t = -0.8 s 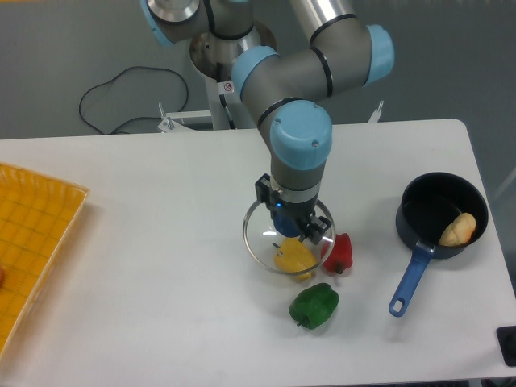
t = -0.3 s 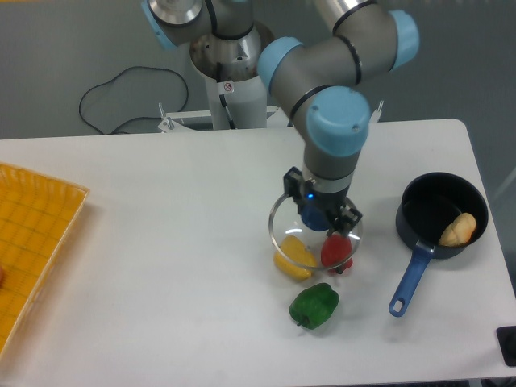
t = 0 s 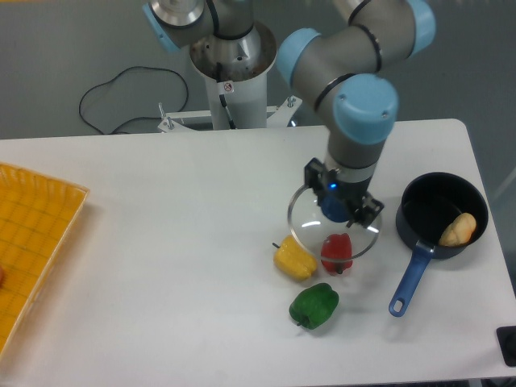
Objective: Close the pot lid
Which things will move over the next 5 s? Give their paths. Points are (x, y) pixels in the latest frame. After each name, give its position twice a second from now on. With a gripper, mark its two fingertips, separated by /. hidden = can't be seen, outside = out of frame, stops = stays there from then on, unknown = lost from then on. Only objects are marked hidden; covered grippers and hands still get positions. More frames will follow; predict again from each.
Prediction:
glass lid with blue knob: (334, 221) (381, 198) (418, 187) (431, 192) (441, 197) (445, 204) (449, 207) (453, 207) (453, 207) (451, 209) (449, 210)
gripper: (347, 222)/(325, 206) (394, 201)/(371, 185) (434, 187)/(411, 171) (449, 193)/(426, 178) (455, 198)/(432, 183) (461, 204)/(437, 189) (465, 210)/(441, 195) (471, 207)/(447, 192) (471, 208)/(447, 193) (468, 209)/(444, 195) (467, 211)/(443, 196)

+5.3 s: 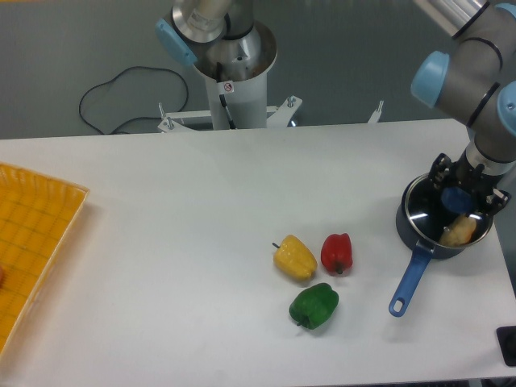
gripper: (465, 211)/(442, 196) (464, 211)/(440, 196) (463, 212)/(440, 197) (464, 212)/(439, 197) (464, 212)/(439, 196) (466, 210)/(441, 194) (469, 210)/(440, 192) (469, 212)/(439, 193) (477, 210)/(437, 187) (476, 197)/(434, 174) (459, 177)/(416, 152)

